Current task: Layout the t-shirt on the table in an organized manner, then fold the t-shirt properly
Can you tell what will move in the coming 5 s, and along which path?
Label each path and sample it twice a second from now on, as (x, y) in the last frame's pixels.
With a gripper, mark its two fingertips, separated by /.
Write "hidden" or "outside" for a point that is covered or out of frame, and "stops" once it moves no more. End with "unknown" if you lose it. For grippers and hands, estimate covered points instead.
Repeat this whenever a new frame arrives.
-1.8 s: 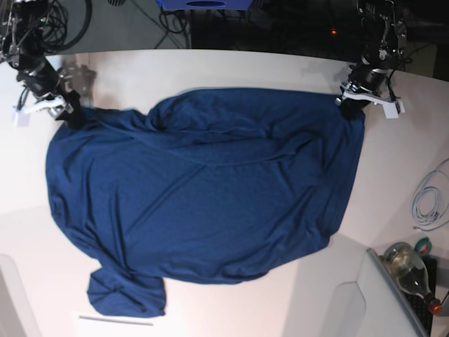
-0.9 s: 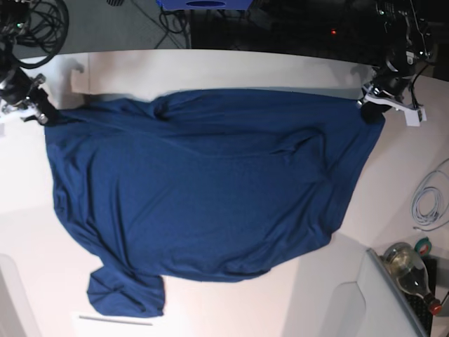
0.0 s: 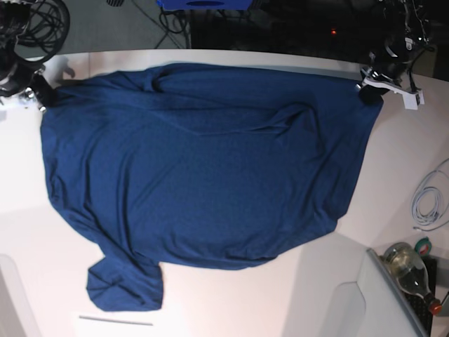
dark blue t-shirt: (199, 173) (199, 172) (199, 172) (199, 171) (199, 171) (199, 171) (199, 171) (199, 169) (197, 174) (196, 182) (197, 198)
robot's left gripper: (365, 100)/(365, 101) (364, 97)/(363, 98) (364, 95)/(363, 96) (363, 94)/(363, 94) (367, 88)/(358, 94) (365, 87)/(360, 91) (371, 95)/(370, 96) (368, 84)/(367, 85) (370, 110)/(370, 110) (363, 145)/(363, 146) (367, 151)/(367, 151)
robot's right gripper: (46, 105)/(45, 104) (47, 106)/(38, 94) (67, 93)/(58, 82) (77, 87)/(77, 87) (76, 87)/(75, 87) (76, 87)/(76, 87) (70, 88)/(69, 88) (70, 78)/(69, 77) (68, 102)/(68, 102) (71, 135)/(71, 135) (72, 152)/(72, 151)

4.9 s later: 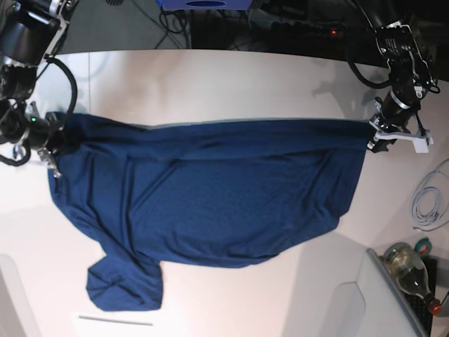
robot's left gripper: (372, 149)/(372, 149) (351, 162)/(350, 163) (361, 163)/(349, 175) (375, 111)/(349, 127) (373, 129)/(355, 151) (369, 135)/(356, 148) (363, 133)/(356, 139) (357, 133)/(357, 133) (357, 133)/(356, 133) (356, 133)/(355, 133) (371, 136)/(371, 137)
robot's right gripper: (70, 152)/(69, 152) (71, 157)/(71, 157) (69, 177)/(58, 163) (72, 140)/(59, 129) (66, 128)/(54, 117) (64, 128)/(52, 117) (64, 127)/(52, 116) (67, 122)/(57, 105) (62, 132)/(57, 118) (52, 125)/(51, 124) (38, 138)/(37, 137)

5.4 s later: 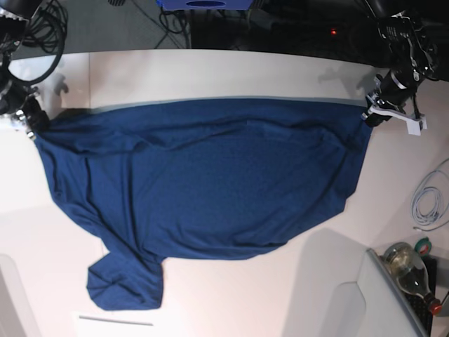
dark blue t-shirt: (196, 184) (198, 173) (200, 161) (201, 150) (201, 150) (201, 150) (201, 150) (201, 150) (201, 149) (201, 149) (194, 147)
robot's left gripper: (369, 123)/(368, 123) (379, 100)/(378, 101) (382, 84)/(381, 85) (378, 85)/(378, 85) (385, 81)/(375, 89) (445, 121)/(427, 139) (375, 161)/(375, 161) (386, 179)/(362, 195) (353, 174)/(341, 181) (339, 179)/(338, 180) (301, 125)/(300, 124)
robot's right gripper: (39, 131)/(39, 130) (47, 97)/(47, 96) (44, 90)/(43, 90) (48, 81)/(48, 80) (40, 93)/(35, 73) (24, 181)/(13, 163) (131, 213)/(131, 213) (133, 182)/(132, 182) (132, 177)/(132, 176) (127, 178)/(127, 178) (128, 178)/(127, 178)

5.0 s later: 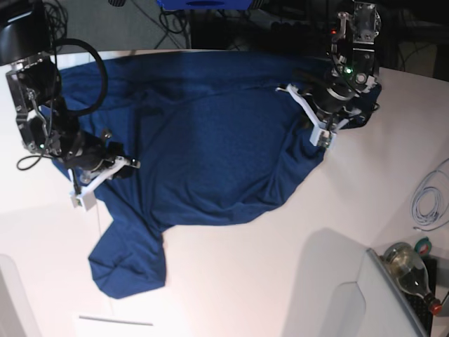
dark blue t-shirt: (194, 147) (194, 147) (194, 147) (194, 148) (196, 148) (200, 153) (203, 157) stops
robot's left gripper: (301, 125)/(300, 124) (301, 126)/(289, 122) (347, 157)/(323, 154) (338, 153)/(316, 151) (329, 163)/(328, 163) (346, 230)/(345, 230) (339, 261)/(338, 261) (345, 248)/(330, 245) (365, 223)/(323, 223) (356, 133)/(356, 133) (370, 95)/(370, 95)
robot's right gripper: (128, 178)/(127, 178) (128, 178)/(127, 178) (129, 177)/(128, 177) (129, 177)/(128, 177) (129, 177)/(128, 177) (129, 178)/(128, 177) (129, 177)/(129, 177) (130, 172)/(129, 172) (126, 166)/(125, 166) (100, 144)/(99, 144) (70, 146)/(69, 146)

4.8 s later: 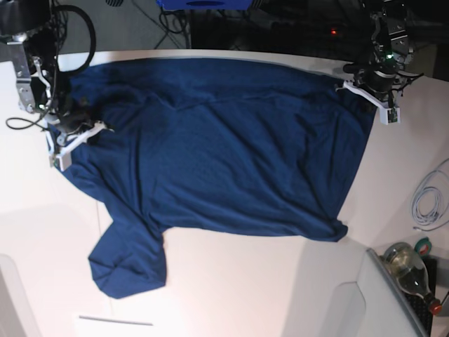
robot's left gripper: (364, 107)/(363, 107) (396, 113)/(396, 113) (372, 135)/(372, 135) (380, 135)/(380, 135) (380, 136)/(380, 136) (379, 126)/(379, 126) (385, 127)/(385, 127) (394, 136)/(394, 136) (430, 119)/(430, 119) (427, 119)/(427, 119) (422, 111)/(422, 111)
robot's right gripper: (92, 143)/(91, 143) (78, 160)/(77, 160) (103, 205)/(100, 205) (100, 227)/(81, 218) (113, 217)/(104, 214) (94, 231)/(94, 231) (117, 212)/(116, 212) (162, 180)/(156, 180) (122, 245)/(105, 237) (140, 233)/(123, 225) (139, 232)/(137, 232)

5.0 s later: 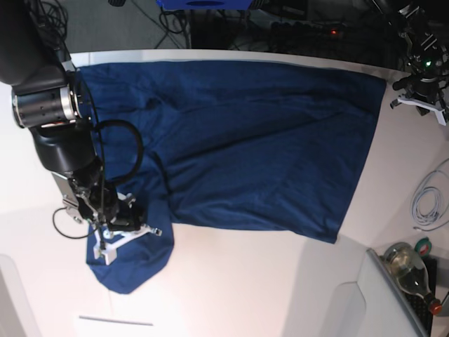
dark blue t-shirt: (207, 152) (207, 152) (208, 152) (208, 152) (208, 152) (208, 152) (208, 151) (209, 150) (214, 145) stops
robot's right gripper: (139, 232)/(137, 232) (139, 258)/(138, 257) (153, 244)/(151, 244) (170, 205)/(154, 201) (136, 241)/(121, 232) (153, 242)/(137, 234) (144, 239)/(143, 239) (179, 245)/(179, 244) (234, 186)/(223, 185) (131, 233)/(117, 223) (124, 228)/(110, 218)

